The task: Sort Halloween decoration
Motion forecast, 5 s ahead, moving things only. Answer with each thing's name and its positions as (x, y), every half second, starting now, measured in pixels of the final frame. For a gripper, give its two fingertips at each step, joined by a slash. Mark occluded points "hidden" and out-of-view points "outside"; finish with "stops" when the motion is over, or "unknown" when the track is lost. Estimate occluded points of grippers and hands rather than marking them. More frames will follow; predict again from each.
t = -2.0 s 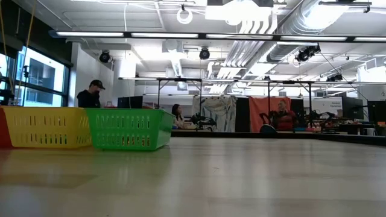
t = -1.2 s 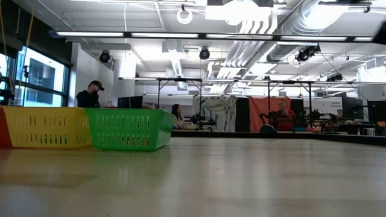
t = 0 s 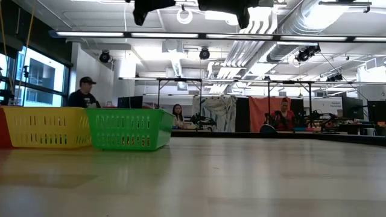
robot's left gripper: (174, 3)/outside (178, 14)/(180, 3) outside outside outside outside outside outside outside outside outside
robot's right gripper: (197, 4)/(198, 7) (195, 11)/(196, 13) (180, 22)/(180, 24) (107, 50)/(109, 52) (43, 58)/(46, 60) (40, 93)/(43, 95) (32, 90)/(45, 98) (56, 57)/(64, 70) (147, 75)/(147, 83) (211, 90)/(208, 100) (222, 10)/(219, 26)

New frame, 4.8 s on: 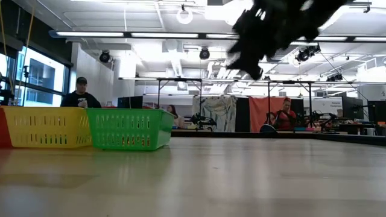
robot's left gripper: outside outside outside (170, 4)/outside (168, 44)/(172, 36) (116, 103)/(123, 103) (92, 123)/(100, 124) (92, 131)/(101, 131) (93, 131)/(102, 132) (92, 134)/(102, 135) (95, 135)/(101, 136)
robot's right gripper: (225, 55)/(223, 70) outside outside outside outside outside/(213, 12) (213, 12)/(216, 25) (214, 19)/(216, 32) stops

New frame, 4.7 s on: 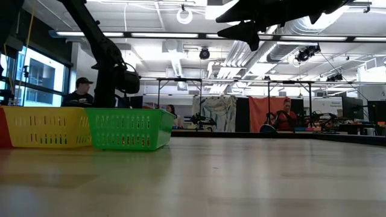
robot's left gripper: (93, 135)/(102, 136) (97, 136)/(99, 136) (97, 135)/(100, 135) (121, 110)/(122, 110) (165, 39)/(166, 38) outside outside outside outside (66, 69)/(66, 67) (18, 105)/(18, 105)
robot's right gripper: (215, 21)/(216, 34) (215, 21)/(216, 34) (215, 21)/(216, 34) (213, 14)/(215, 27) outside/(229, 5) outside outside outside outside outside outside

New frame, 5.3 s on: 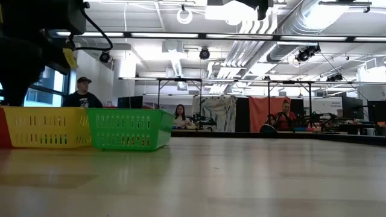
robot's left gripper: (16, 110)/(16, 109) (18, 110)/(17, 109) (58, 69)/(56, 61) outside outside outside outside (171, 0)/outside (171, 3)/outside stops
robot's right gripper: outside outside outside outside outside outside outside/(235, 12) outside outside outside outside

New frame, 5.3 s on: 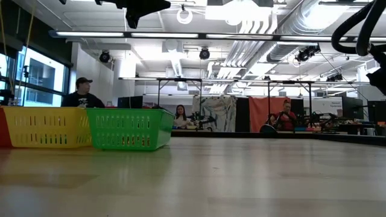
robot's left gripper: (170, 5)/outside (168, 3)/outside outside outside outside outside outside outside outside stops
robot's right gripper: outside outside (324, 58)/(325, 60) outside outside outside outside (117, 44)/(118, 45) (46, 55)/(48, 57) (42, 87)/(43, 87) (40, 79)/(46, 83)

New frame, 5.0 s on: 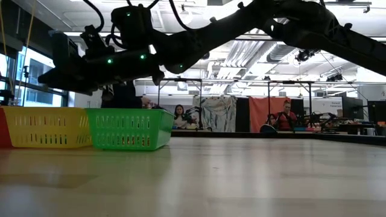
robot's right gripper: (40, 79)/(46, 83) (37, 68)/(51, 78) (58, 51)/(65, 63) (66, 63)/(67, 63) (102, 77)/(102, 77) (138, 87)/(138, 87) (184, 75)/(184, 75) (240, 11)/(240, 11) outside stops

